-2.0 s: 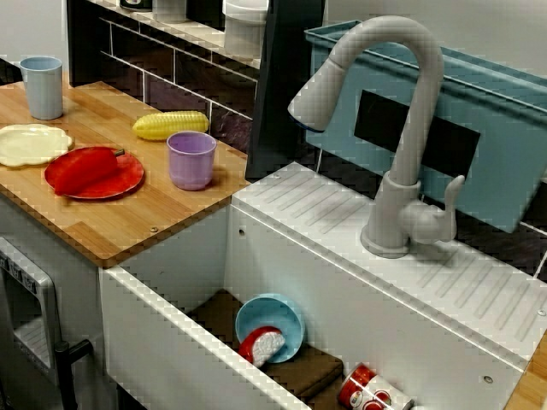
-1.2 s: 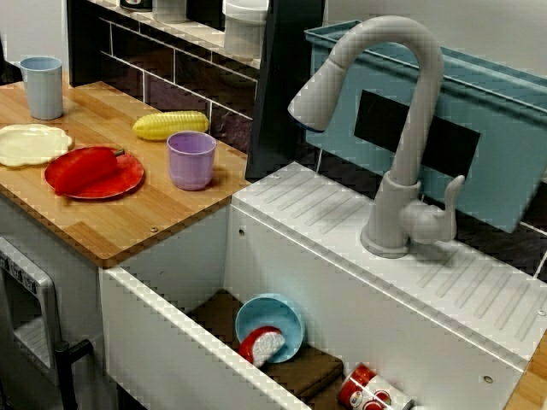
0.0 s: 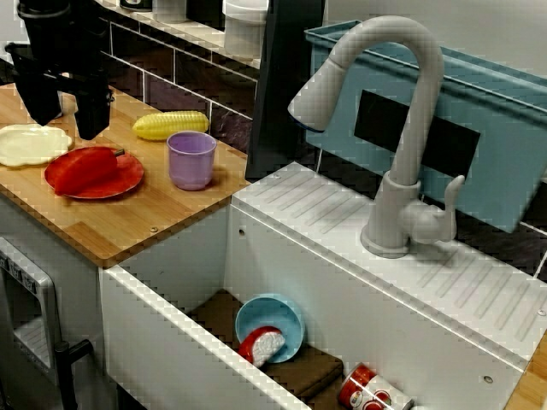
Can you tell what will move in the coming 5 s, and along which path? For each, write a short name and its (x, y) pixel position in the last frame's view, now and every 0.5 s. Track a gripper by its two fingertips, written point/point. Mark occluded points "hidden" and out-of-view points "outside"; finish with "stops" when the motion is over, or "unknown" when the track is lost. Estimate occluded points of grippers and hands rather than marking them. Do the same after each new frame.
red chili pepper: (86, 168) (86, 168) (86, 168) (86, 168) (86, 168) (85, 170) (84, 171) (71, 156) (48, 131) (27, 109) (10, 102)
black robot gripper: (44, 122)/(89, 137) (53, 138)/(97, 151) (56, 150)/(98, 163) (55, 156)/(96, 170) (54, 162)/(94, 177) (56, 167)/(90, 180) (57, 172)/(85, 183) (45, 158)/(71, 168) (23, 134)/(48, 143) (4, 113)/(27, 121) (0, 108)/(10, 116)

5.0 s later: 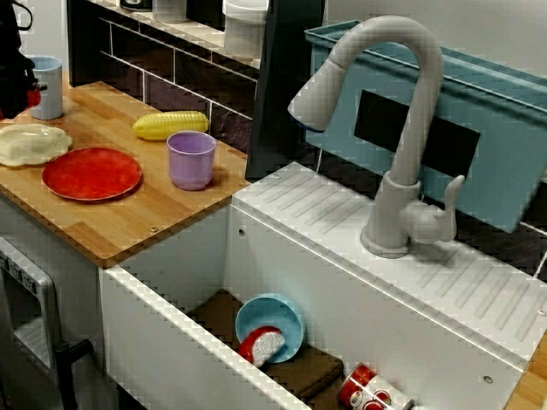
red chili pepper: (10, 102) (8, 116) (12, 138) (16, 140) (16, 136) stops
black robot gripper: (0, 108)/(10, 116) (0, 121)/(7, 130) (0, 134)/(13, 144) (0, 124)/(24, 136) (13, 119)/(54, 127) (41, 117)/(82, 126) (69, 115)/(110, 125) (119, 111)/(153, 125) (144, 110)/(169, 127) (155, 117)/(177, 135) (170, 118)/(191, 137)

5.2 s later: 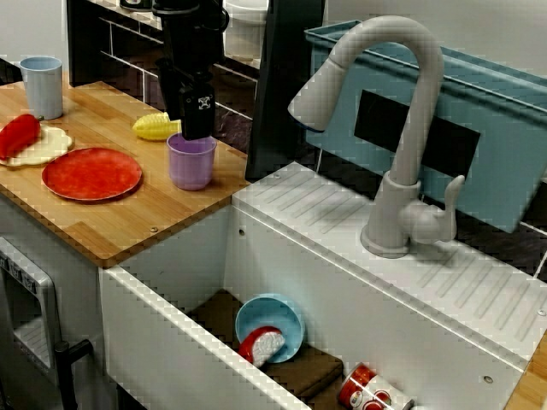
purple cup: (191, 160) (191, 160) (191, 160) (191, 160) (191, 160) (188, 160) (172, 161) (155, 152) (130, 106) (128, 111) (144, 146)
black robot gripper: (176, 118)/(197, 138) (178, 117)/(200, 136) (179, 124)/(203, 143) (182, 131)/(209, 150) (185, 143)/(213, 164) (184, 154)/(211, 174) (174, 154)/(191, 168) (161, 145)/(170, 153) (134, 94)/(144, 102) (131, 96)/(141, 104) (146, 132)/(157, 141)

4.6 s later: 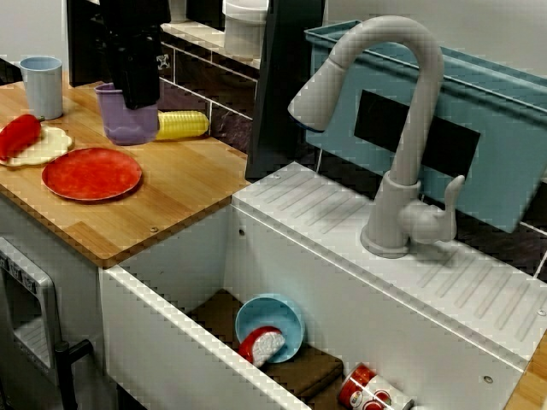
purple cup: (128, 113) (147, 155) (173, 196) (211, 256) (293, 322) (327, 348) stops
black robot gripper: (130, 97)/(140, 106) (151, 140)/(162, 149) (177, 184)/(189, 195) (183, 208)/(205, 221) (151, 194)/(183, 215) (110, 168)/(147, 190) (64, 135)/(101, 153) (35, 120)/(69, 136) (15, 119)/(45, 133) (0, 118)/(26, 130) (0, 117)/(23, 129)

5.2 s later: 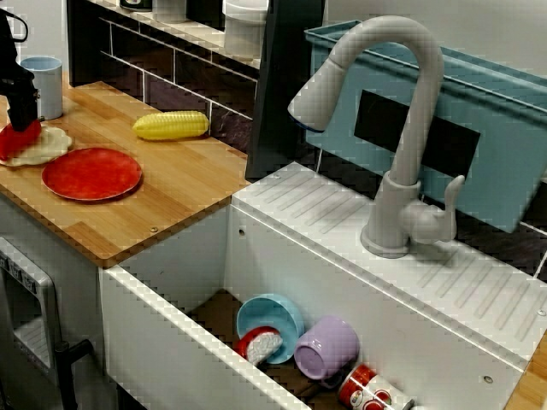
red chili pepper: (17, 135) (17, 135) (17, 135) (17, 135) (18, 128) (19, 112) (37, 112) (60, 116) (83, 120) (90, 137) (97, 161)
black robot gripper: (0, 116)/(21, 129) (0, 121)/(24, 134) (0, 127)/(26, 139) (0, 132)/(25, 142) (0, 127)/(24, 135) (0, 110)/(25, 119) (18, 111)/(44, 120) (40, 116)/(66, 124) (62, 121)/(89, 129) (65, 137)/(95, 144) (59, 149)/(100, 157)

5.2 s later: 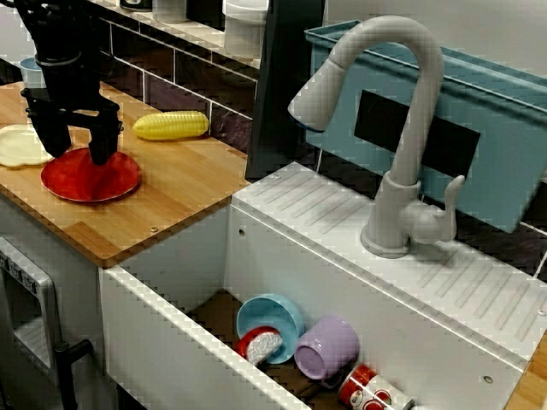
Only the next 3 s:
black robot gripper: (57, 154)/(102, 162) (40, 132)/(81, 139) (30, 102)/(59, 117) (18, 83)/(43, 102) (17, 73)/(40, 91) (19, 65)/(40, 82) (21, 61)/(43, 76)

